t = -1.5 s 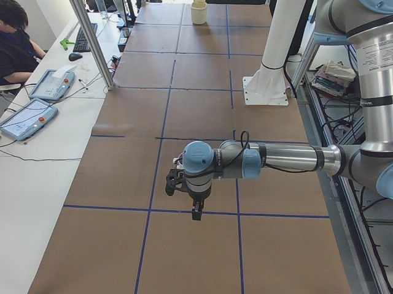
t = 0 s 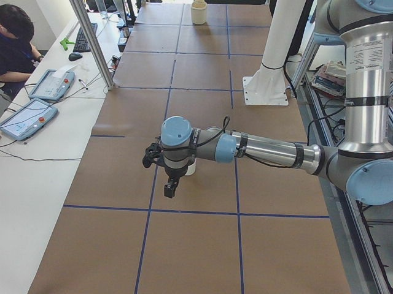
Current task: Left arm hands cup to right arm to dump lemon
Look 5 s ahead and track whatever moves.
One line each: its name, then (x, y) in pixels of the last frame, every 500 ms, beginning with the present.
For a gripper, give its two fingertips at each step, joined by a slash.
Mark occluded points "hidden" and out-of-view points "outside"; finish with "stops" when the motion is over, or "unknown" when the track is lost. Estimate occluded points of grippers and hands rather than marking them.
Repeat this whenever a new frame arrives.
white mug: (188, 165) (188, 165) (188, 165) (188, 164) (188, 162) (188, 159) (185, 142) (185, 124) (186, 106) (186, 90) (186, 83)
robot's left gripper: (172, 194)/(180, 175) (175, 183)/(182, 165) (178, 175)/(182, 159) (181, 178)/(184, 162) (183, 174)/(185, 165) (187, 163)/(187, 163) (184, 146)/(184, 145) (180, 122)/(180, 121) (188, 102)/(187, 101) (189, 89)/(189, 88) (187, 80)/(186, 79)
robot's right gripper: (207, 3)/outside (207, 3)/outside (207, 3)/outside (207, 3)/outside (207, 4)/outside (207, 4)/outside (206, 3)/outside (199, 6)/(194, 2) (188, 17)/(181, 13) (184, 37)/(175, 33) (191, 54)/(180, 50)

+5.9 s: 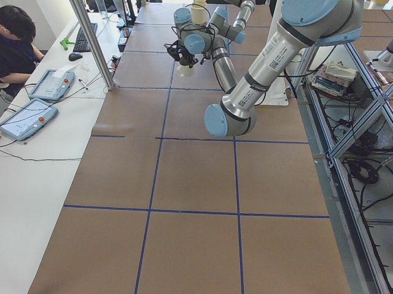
white mug: (186, 69) (190, 67) (193, 65) (194, 64) (194, 62) (194, 62) (194, 62) (191, 53) (186, 38) (191, 20) (196, 12)
robot's left gripper: (191, 68)/(190, 68) (194, 66)/(193, 65) (198, 64)/(197, 64) (199, 62)/(199, 61) (200, 61)/(199, 60) (201, 60)/(199, 59) (199, 63)/(191, 52) (194, 85)/(189, 74) (192, 102)/(194, 90) (189, 105)/(192, 94) (190, 104)/(191, 93)
robot's right gripper: (200, 65)/(189, 59) (200, 64)/(189, 60) (200, 64)/(189, 60) (200, 65)/(189, 59) (200, 65)/(189, 60) (200, 65)/(189, 60) (199, 65)/(190, 61) (197, 64)/(187, 59) (186, 52)/(180, 46) (191, 27)/(188, 23) (198, 15)/(196, 13)

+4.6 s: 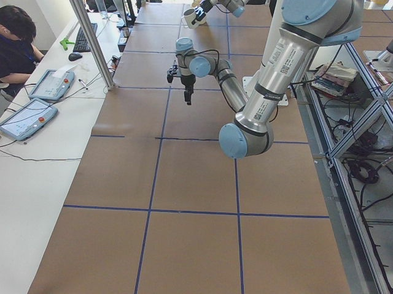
white mug: (192, 18) (196, 11) (201, 3) hidden hidden hidden hidden hidden hidden hidden hidden
robot's right gripper: (192, 25)/(189, 22) (199, 13)/(197, 12) (204, 3)/(202, 7) outside/(201, 5) outside/(198, 3) outside outside outside outside outside outside

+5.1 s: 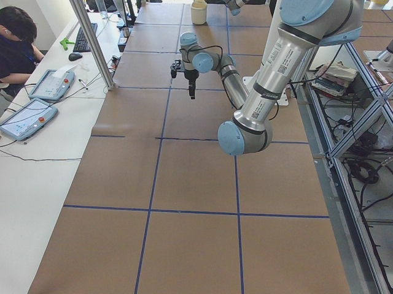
white mug: hidden hidden hidden (198, 3) (191, 13) (184, 24) (183, 38) (184, 53) (186, 68) stops
robot's left gripper: (193, 99)/(194, 88) (193, 99)/(194, 88) (193, 98)/(194, 88) (194, 99)/(194, 88) (194, 99)/(194, 88) (193, 98)/(194, 87) (191, 91)/(190, 79) (189, 77)/(186, 66) (190, 69)/(185, 58) (192, 69)/(186, 59) (194, 71)/(189, 62)
robot's right gripper: outside outside/(201, 2) outside/(200, 1) outside (190, 0)/outside (184, 26)/(179, 22) (181, 51)/(175, 47) (187, 69)/(180, 63) (191, 73)/(184, 67) stops

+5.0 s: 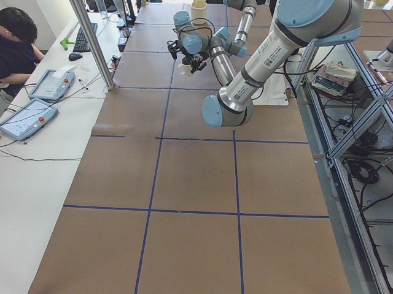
white mug: (187, 69) (187, 69) (187, 69) (187, 69) (187, 69) (187, 69) (187, 69) (187, 69) (187, 69) (186, 71) (181, 78)
robot's left gripper: (194, 71)/(189, 62) (194, 71)/(189, 64) (192, 71)/(188, 65) (191, 70)/(188, 66) (191, 70)/(189, 66) (192, 71)/(190, 67) (192, 69)/(192, 69) (192, 69)/(192, 68) (192, 71)/(192, 70) (192, 71)/(192, 71) (187, 74)/(186, 73)

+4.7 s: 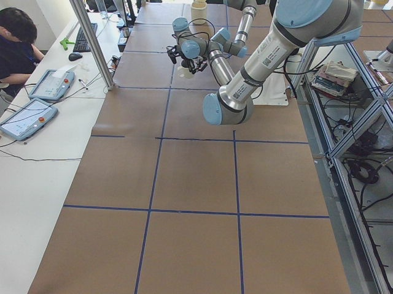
white mug: (186, 71) (178, 83) (170, 95) (165, 108) (171, 126) (177, 144) (180, 155) (181, 159) (181, 162) stops
robot's left gripper: (191, 72)/(191, 71) (182, 75)/(181, 74) (170, 89)/(170, 88) (165, 114)/(165, 113) (168, 136)/(168, 136) (176, 153)/(176, 153) (183, 160)/(183, 160) (180, 167)/(180, 166) (181, 167)/(181, 166) (183, 168)/(184, 164) (180, 173)/(183, 158)
robot's right gripper: (192, 74)/(185, 67) (192, 74)/(185, 67) (192, 73)/(184, 66) (189, 71)/(182, 64) (182, 71)/(176, 63) (177, 53)/(173, 47) (179, 34)/(175, 28) (184, 29)/(180, 22) (186, 27)/(182, 21) (186, 27)/(182, 21) (185, 24)/(182, 18)

